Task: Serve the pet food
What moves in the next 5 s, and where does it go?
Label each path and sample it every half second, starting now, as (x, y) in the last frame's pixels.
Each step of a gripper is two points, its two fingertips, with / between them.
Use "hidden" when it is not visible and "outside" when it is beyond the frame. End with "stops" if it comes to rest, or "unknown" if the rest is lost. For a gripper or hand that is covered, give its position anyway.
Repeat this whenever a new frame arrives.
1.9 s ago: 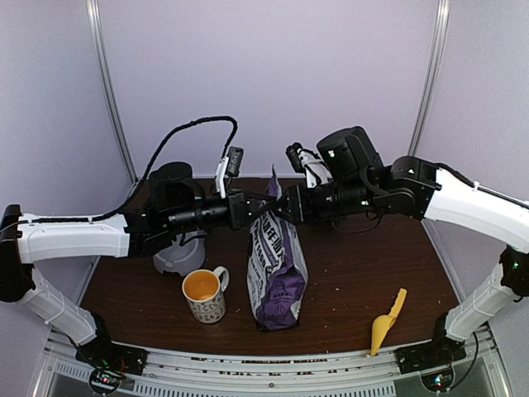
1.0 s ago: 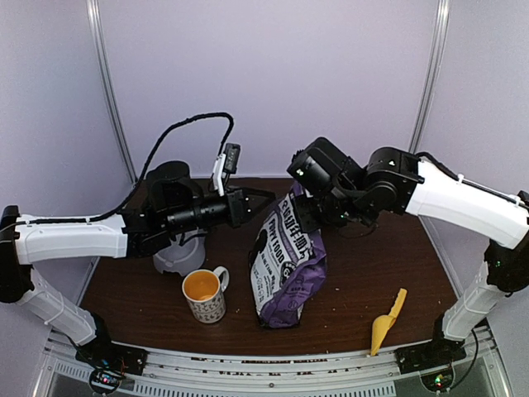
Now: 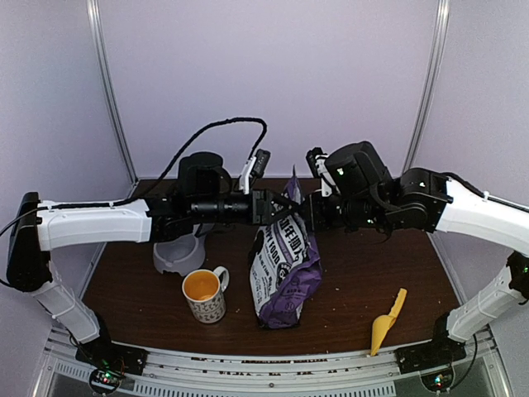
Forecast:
purple and white pet food bag: (286, 260) (288, 260) (284, 259) (284, 259) (284, 258) (283, 258) (282, 257) (278, 255) (276, 254) (280, 253) (282, 253)
robot's left gripper: (290, 208)/(298, 208) (297, 211)/(297, 211) (296, 200)/(297, 200) (296, 201)/(296, 201) (295, 198)/(295, 198) (291, 202)/(298, 199) (294, 201)/(294, 201) (286, 201)/(286, 201) (279, 198)/(279, 198) (285, 198)/(285, 198) (266, 192)/(273, 194)
robot's right gripper: (301, 210)/(301, 210) (302, 209)/(302, 209) (307, 213)/(334, 208) (291, 250)/(317, 238) (311, 239)/(311, 239) (308, 241)/(308, 241) (308, 240)/(308, 240) (290, 250)/(313, 235) (287, 243)/(318, 216) (305, 180)/(334, 187) (313, 215)/(329, 216)

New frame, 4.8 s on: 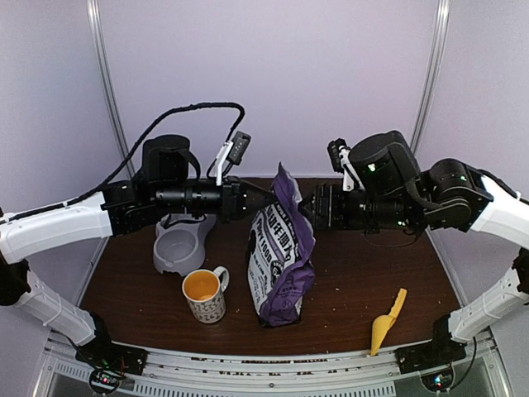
robot's left gripper: (272, 197)/(274, 199) (264, 187)/(278, 189) (271, 189)/(283, 193) (278, 199)/(288, 202) (279, 199)/(287, 202) (281, 203)/(289, 206) (286, 210)/(294, 212) (290, 212)/(297, 214) (290, 211)/(298, 213) (287, 204)/(300, 206) (288, 194)/(303, 194)
robot's right gripper: (301, 206)/(322, 208) (316, 215)/(331, 215) (304, 203)/(319, 203) (295, 204)/(305, 204) (298, 190)/(307, 191) (300, 195)/(307, 196) (299, 195)/(305, 197) (298, 199)/(304, 200) (302, 204)/(306, 205) stops

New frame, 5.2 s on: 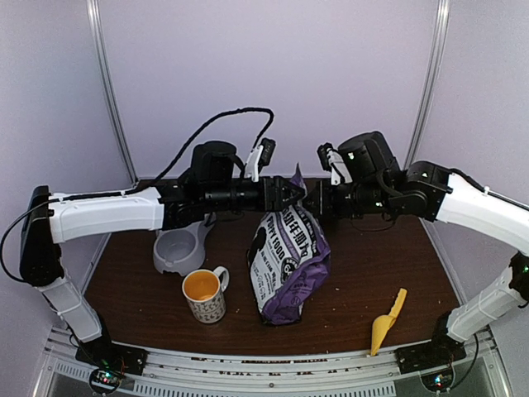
robot's left gripper: (290, 193)/(303, 193) (295, 199)/(305, 199) (305, 200)/(307, 200) (301, 201)/(301, 201) (294, 200)/(295, 200) stops
robot's right gripper: (305, 203)/(305, 203) (307, 204)/(307, 204) (310, 203)/(310, 203) (315, 207)/(315, 207) (318, 209)/(324, 209) (301, 198)/(314, 198) (298, 186)/(306, 186) stops

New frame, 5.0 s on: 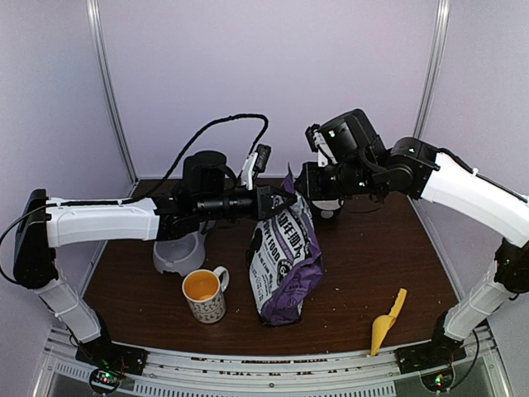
purple and white pet food bag: (285, 256) (285, 256) (285, 256) (285, 256) (285, 256) (285, 256) (298, 255) (297, 254) (294, 255) stops
robot's left gripper: (295, 200)/(296, 200) (295, 199)/(296, 199) (295, 200)/(295, 200) (295, 200)/(295, 200) (293, 201)/(294, 201) (289, 203)/(290, 203) (283, 197)/(283, 197) (288, 193)/(296, 193) (297, 199)/(308, 197) (304, 205)/(305, 205) (305, 205)/(305, 205)
robot's right gripper: (298, 185)/(303, 185) (298, 186)/(303, 186) (297, 187)/(301, 187) (293, 187)/(297, 187) (296, 187)/(296, 187) (298, 191)/(298, 191) (320, 196)/(320, 196) (320, 191)/(320, 191) (310, 190)/(310, 190) stops

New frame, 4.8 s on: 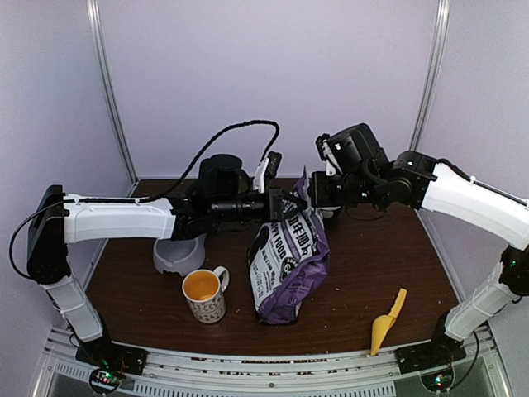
robot's left gripper: (305, 206)/(305, 206) (305, 205)/(305, 205) (305, 205)/(305, 205) (296, 203)/(306, 201) (298, 194)/(309, 191) (302, 196)/(313, 194) (302, 200)/(314, 198) (308, 204)/(314, 203) (313, 205)/(313, 205) (310, 205)/(310, 205) (308, 206)/(308, 206)
robot's right gripper: (311, 191)/(311, 191) (309, 189)/(312, 189) (308, 186)/(311, 186) (313, 188)/(313, 188) (316, 181)/(316, 181) (314, 179)/(314, 179) (314, 179)/(314, 179) (313, 182)/(313, 182) (313, 184)/(313, 184) (312, 189)/(313, 189) (309, 191)/(312, 191)

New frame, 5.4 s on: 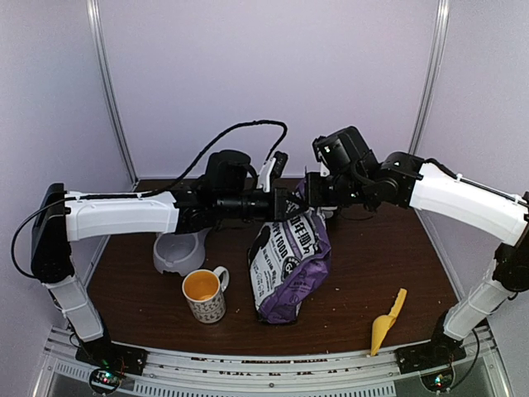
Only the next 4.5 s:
purple and white pet food bag: (291, 257) (288, 256) (282, 257) (290, 253) (285, 254) (281, 253) (280, 251) (277, 240) (276, 235) (278, 236)
robot's left gripper: (305, 206)/(306, 206) (301, 207)/(302, 207) (298, 207)/(298, 207) (288, 201)/(288, 201) (283, 205)/(296, 208) (276, 208)/(294, 231) (277, 234)/(297, 258) (282, 236)/(282, 237) (273, 215)/(274, 215) (282, 233)/(283, 233)
robot's right gripper: (309, 191)/(309, 191) (312, 192)/(312, 192) (312, 196)/(312, 196) (330, 204)/(330, 204) (328, 194)/(328, 194) (319, 185)/(319, 185) (318, 182)/(318, 182) (312, 180)/(325, 183) (327, 180)/(355, 190) (330, 191)/(353, 208)

